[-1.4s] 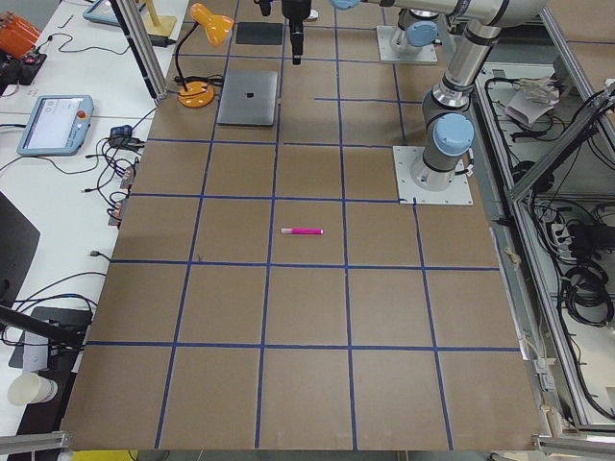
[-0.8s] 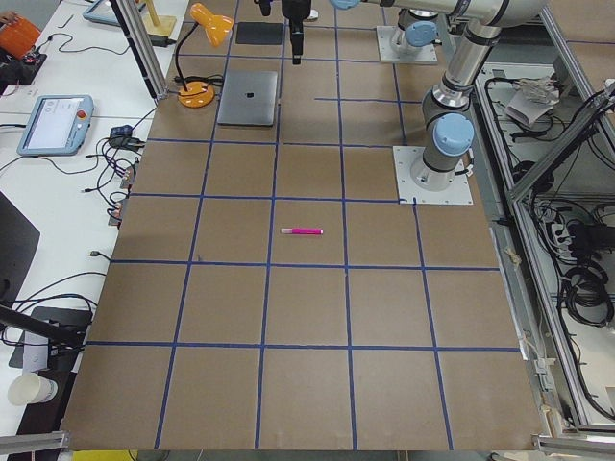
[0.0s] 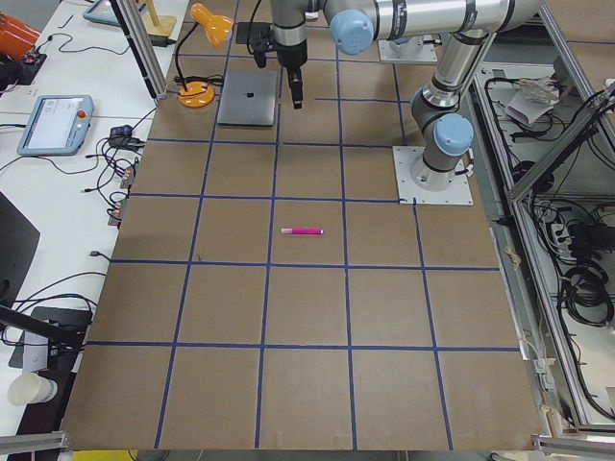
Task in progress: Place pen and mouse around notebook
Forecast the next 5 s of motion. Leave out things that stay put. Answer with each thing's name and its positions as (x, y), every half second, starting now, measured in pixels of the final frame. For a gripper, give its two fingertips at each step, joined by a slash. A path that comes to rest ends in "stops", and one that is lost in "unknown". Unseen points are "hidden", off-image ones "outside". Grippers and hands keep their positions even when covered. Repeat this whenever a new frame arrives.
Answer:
pink pen: (302, 231) (302, 231) (302, 231) (302, 231) (301, 209) (300, 185) (299, 158) (305, 117) (308, 107) (311, 97) (311, 99)
white computer mouse: (307, 14) (307, 14) (307, 14) (307, 14) (294, 15) (280, 15) (268, 17) (264, 28) stops
right gripper: (298, 109)/(297, 99) (298, 151)/(298, 141) (299, 193)/(298, 183) (299, 236)/(299, 224) (299, 215)/(298, 206) (300, 189)/(297, 182) (302, 161)/(297, 156) (307, 118)/(301, 115) (311, 106)/(305, 104) (315, 95)/(308, 94) (317, 88)/(307, 85)
left gripper: outside outside outside (305, 19)/(304, 11) (292, 20)/(291, 11) (278, 21)/(277, 11) (266, 22)/(265, 13) (262, 33)/(261, 24) (259, 22)/(258, 13) (257, 12)/(256, 3) outside

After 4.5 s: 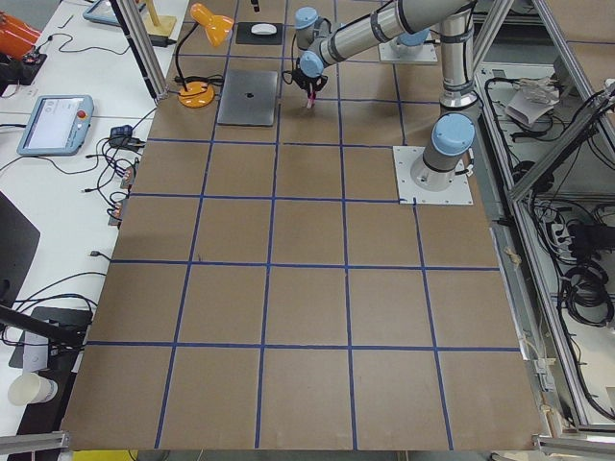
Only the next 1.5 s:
right gripper: (315, 95)/(308, 94) (317, 88)/(307, 86) (309, 80)/(306, 74) (301, 73)/(305, 64)

